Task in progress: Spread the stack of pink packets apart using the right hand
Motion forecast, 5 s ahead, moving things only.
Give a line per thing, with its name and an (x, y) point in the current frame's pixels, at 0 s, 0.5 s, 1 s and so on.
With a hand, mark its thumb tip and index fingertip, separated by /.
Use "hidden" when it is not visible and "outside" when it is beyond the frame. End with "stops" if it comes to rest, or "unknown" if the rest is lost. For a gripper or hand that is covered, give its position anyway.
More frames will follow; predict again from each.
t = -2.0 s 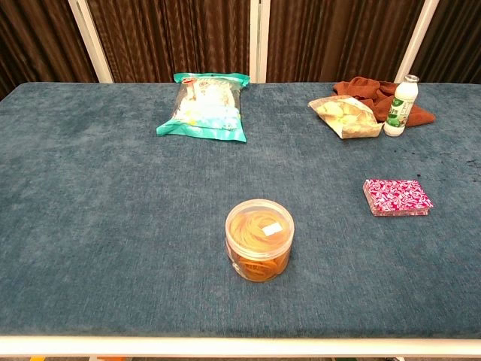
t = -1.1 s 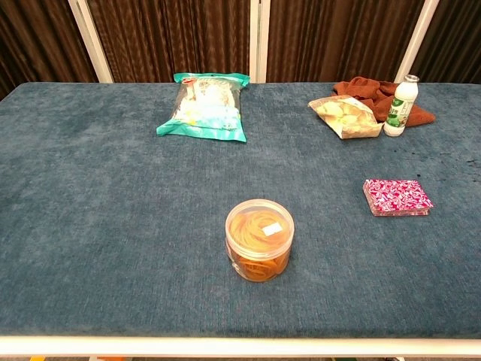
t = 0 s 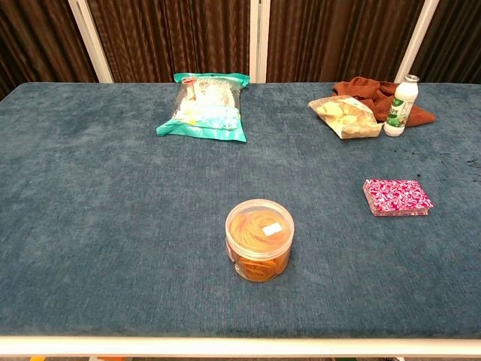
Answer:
pink patterned packet stack: (398, 196) (398, 196) (398, 196) (397, 196) (397, 196) (396, 195) (396, 191) (378, 175) (342, 165) (324, 178) (324, 178)
right robot hand: outside (455, 199)/(424, 147) (427, 212)/(395, 164) (413, 214)/(384, 174) (406, 212)/(383, 180) (402, 212)/(380, 180) (401, 208)/(380, 177) (385, 192)/(365, 161) (350, 179)/(326, 141) (340, 187)/(307, 131) (379, 188)/(345, 132)

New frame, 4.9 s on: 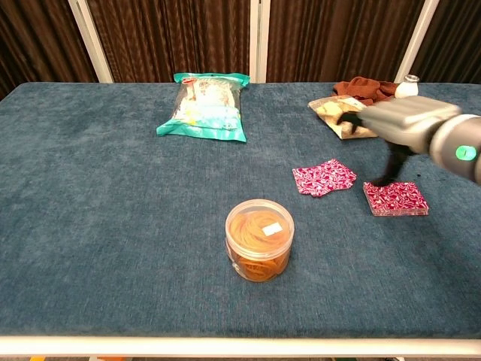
pink patterned packet stack: (396, 199) (396, 199) (396, 199) (396, 199) (396, 199) (397, 198) (397, 196) (397, 196) (408, 185) (455, 185) (477, 216)
right robot hand: (372, 183)/(338, 124) (409, 209)/(374, 164) (401, 215)/(371, 175) (396, 218)/(369, 182) (395, 217)/(372, 184) (394, 215)/(374, 182) (394, 213)/(374, 180) (393, 212)/(374, 180) (403, 202)/(384, 169) (453, 203)/(433, 168) (478, 233)/(470, 198)

